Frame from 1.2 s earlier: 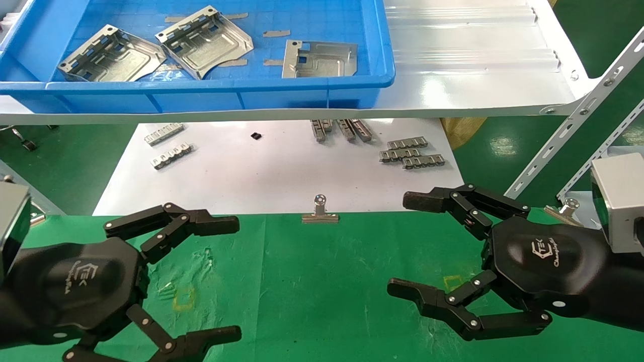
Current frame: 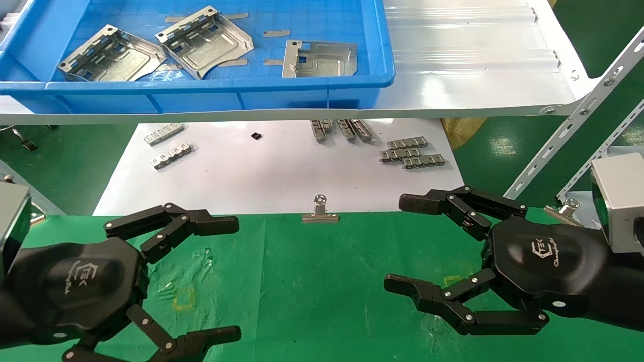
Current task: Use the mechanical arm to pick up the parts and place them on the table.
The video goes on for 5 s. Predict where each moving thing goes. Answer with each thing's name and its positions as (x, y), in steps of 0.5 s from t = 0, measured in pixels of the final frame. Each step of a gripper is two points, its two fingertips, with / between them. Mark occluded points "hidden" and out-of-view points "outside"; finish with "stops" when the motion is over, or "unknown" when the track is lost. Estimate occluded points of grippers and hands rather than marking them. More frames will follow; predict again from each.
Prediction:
silver metal bracket: (205, 41) (205, 41) (205, 41) (205, 41) (205, 41) (204, 40) (199, 36) (183, 16) (181, 3) (202, 11) (209, 47)
robot's left gripper: (227, 329)/(227, 238) (227, 329)/(227, 238) (228, 313)/(225, 225) (238, 87)/(213, 33) (223, 13)/outside (220, 43)/(191, 16) (193, 31)/(174, 15) (176, 3)/outside outside outside (229, 22)/(227, 16)
robot's right gripper: (391, 279)/(402, 198) (384, 263)/(393, 207) (380, 242)/(384, 222) (381, 234)/(382, 229) (381, 234)/(382, 229) (380, 239)/(383, 224) (383, 258)/(390, 210) (390, 276)/(400, 199) (393, 282)/(404, 196) stops

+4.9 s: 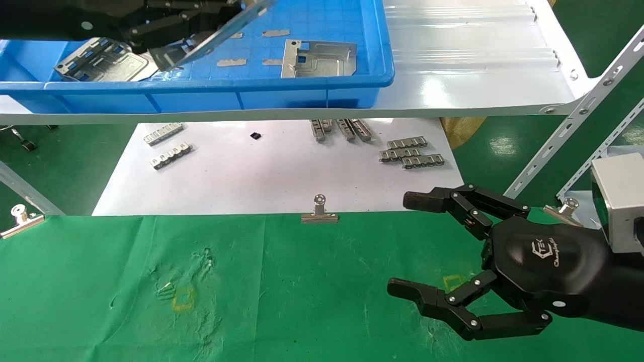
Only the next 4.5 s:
silver metal bracket: (209, 29) (198, 136) (168, 268) (179, 293) (183, 296) stops
robot's left gripper: (230, 13)/(228, 7) (223, 148)/(223, 141) (183, 243)/(183, 239) (186, 268)/(186, 264) (186, 275)/(187, 268) (196, 300)/(195, 276) (202, 311)/(197, 267) (217, 307)/(210, 251) (229, 304)/(221, 240) (232, 311)/(227, 236)

